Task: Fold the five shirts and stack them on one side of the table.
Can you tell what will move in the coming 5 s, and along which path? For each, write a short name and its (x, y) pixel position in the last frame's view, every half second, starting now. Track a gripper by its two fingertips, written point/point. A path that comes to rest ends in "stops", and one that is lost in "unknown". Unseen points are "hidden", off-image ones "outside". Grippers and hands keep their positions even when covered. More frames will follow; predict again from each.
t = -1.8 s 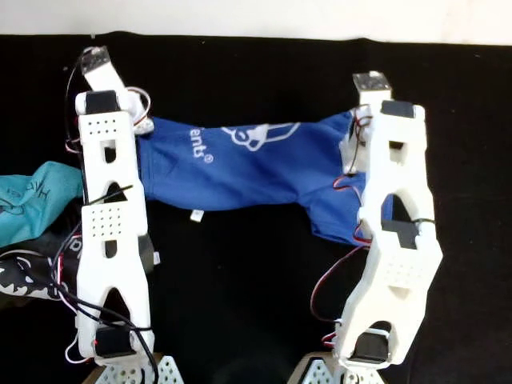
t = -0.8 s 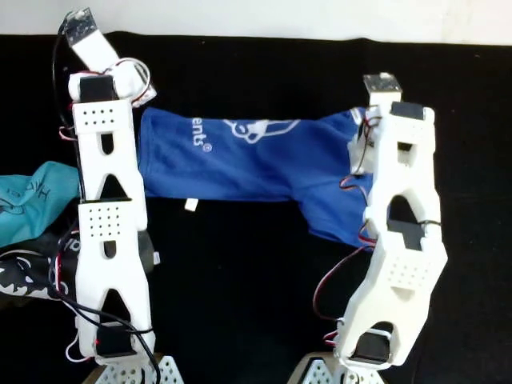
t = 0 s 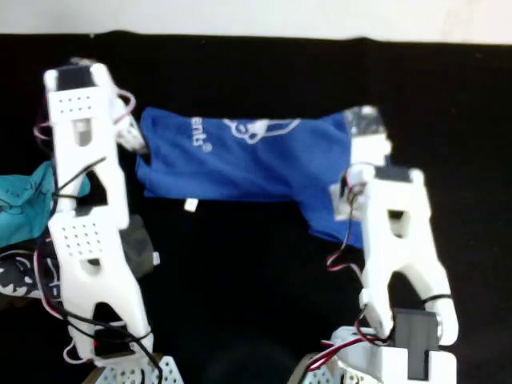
blue printed T-shirt: (270, 166) (271, 166) (270, 166) (270, 166) (272, 167) (272, 169) (271, 171) (271, 172) (272, 171) (278, 170) (284, 167)
left gripper: (128, 166)/(149, 158) (149, 186)/(174, 182) (146, 172)/(176, 167) (152, 175)/(164, 174) (156, 180)/(163, 180) (154, 193)/(161, 194) (151, 201)/(160, 200) (148, 179)/(163, 175) (160, 168)/(170, 166) (162, 167)/(169, 166) (150, 146)/(158, 144)
right gripper: (350, 216)/(366, 214) (350, 224)/(366, 222) (359, 230)/(375, 229) (361, 219)/(378, 218) (374, 217)/(385, 218) (369, 220)/(380, 220) (362, 214)/(376, 213) (367, 170)/(386, 169) (355, 147)/(373, 146) (370, 143)/(378, 143) (392, 146)/(402, 147)

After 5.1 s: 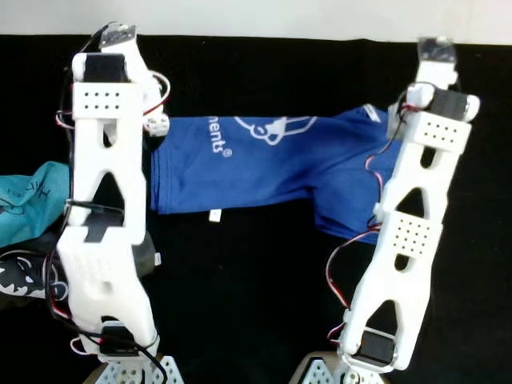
left gripper: (146, 150)/(155, 149) (145, 196)/(152, 195) (154, 211)/(161, 210) (158, 218)/(164, 216) stops
right gripper: (396, 141)/(410, 143) (392, 147)/(409, 150) (372, 195)/(389, 195) (362, 221)/(380, 220) (357, 228)/(375, 226) (351, 239)/(369, 235) (351, 253)/(369, 245) (353, 250)/(370, 242) (355, 241)/(371, 233) (361, 237)/(371, 231) (364, 236)/(371, 232)

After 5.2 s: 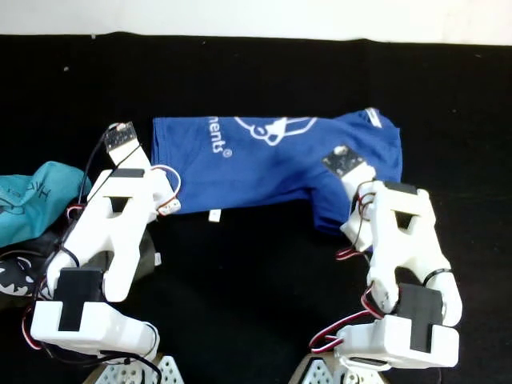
blue printed T-shirt: (284, 167) (280, 162) (278, 160) (277, 158) (277, 158) (277, 158) (277, 158) (277, 158) (250, 165) (253, 163) (285, 155)
left gripper: (158, 218)/(164, 216) (158, 218)/(164, 216) (158, 218)/(164, 216) (158, 218)/(164, 216) (158, 217)/(164, 216) (155, 209)/(167, 204) (148, 178)/(175, 166) (154, 182)/(178, 174) (134, 180)/(142, 179) (159, 150)/(166, 148) (277, 160)/(284, 161)
right gripper: (364, 236)/(370, 232) (394, 198)/(400, 194) (382, 162)/(388, 160) (367, 139)/(373, 138) (341, 161)/(350, 159) (330, 158)/(344, 154) (356, 163)/(375, 157) (374, 240)/(393, 234) (382, 268)/(396, 267) (373, 284)/(384, 284) (373, 284)/(383, 284)

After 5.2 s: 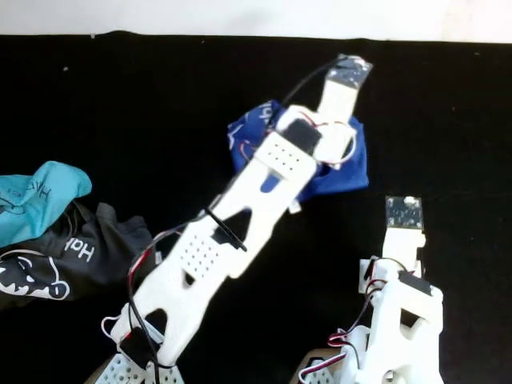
left gripper: (324, 165)/(330, 166) (319, 160)/(331, 161) (271, 139)/(287, 139) (310, 160)/(323, 161) (302, 160)/(314, 162) (283, 163)/(294, 165) (249, 179)/(257, 181) (286, 194)/(294, 196) (312, 170)/(319, 171) (270, 162)/(277, 163) (215, 168)/(222, 169)
right gripper: (374, 284)/(383, 284) (374, 284)/(383, 284) (374, 284)/(383, 284) (374, 284)/(383, 284) (374, 284)/(383, 284) (374, 284)/(383, 284) (374, 284)/(383, 284) (374, 284)/(383, 284) (374, 284)/(383, 284) (382, 250)/(395, 252) (372, 194)/(390, 195)

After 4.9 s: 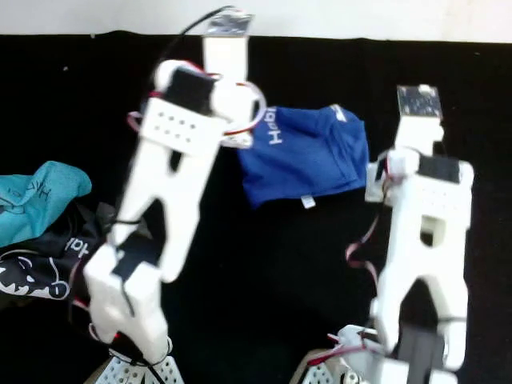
blue printed T-shirt: (302, 153) (302, 153) (301, 152) (302, 150) (317, 149) (317, 149) (318, 150) (320, 152) (321, 155) stops
left gripper: (228, 156)/(235, 157) (162, 216)/(169, 216) (158, 242)/(164, 240) (158, 244)/(164, 242) (158, 244)/(164, 242) (159, 232)/(166, 231) (180, 196)/(187, 194) (216, 161)/(224, 159) (235, 145)/(245, 144) (247, 140)/(259, 138) (242, 141)/(254, 138)
right gripper: (378, 202)/(396, 203) (347, 166)/(366, 164) (338, 165)/(351, 163) (347, 152)/(354, 152) (380, 151)/(389, 151) (362, 146)/(377, 144) (336, 153)/(350, 150) (346, 160)/(356, 158) (340, 165)/(349, 163) (326, 185)/(335, 182) (318, 192)/(327, 190)

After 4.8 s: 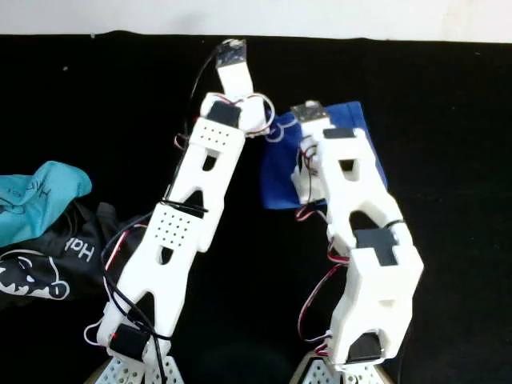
left gripper: (253, 138)/(266, 135) (227, 145)/(237, 143) (213, 147)/(221, 145) (189, 142)/(197, 140) (141, 145)/(149, 143) (130, 155)/(138, 152) (166, 177)/(174, 175) (236, 196)/(247, 195) (258, 205)/(271, 204) (260, 200)/(270, 200) (210, 191)/(220, 190)
right gripper: (316, 198)/(325, 196) (321, 183)/(331, 180) (320, 158)/(335, 154) (299, 135)/(317, 129) (272, 142)/(287, 136) (278, 138)/(286, 134) (283, 128)/(291, 126) (287, 125)/(297, 123) (284, 132)/(299, 130) (317, 114)/(334, 113) (357, 138)/(374, 139)

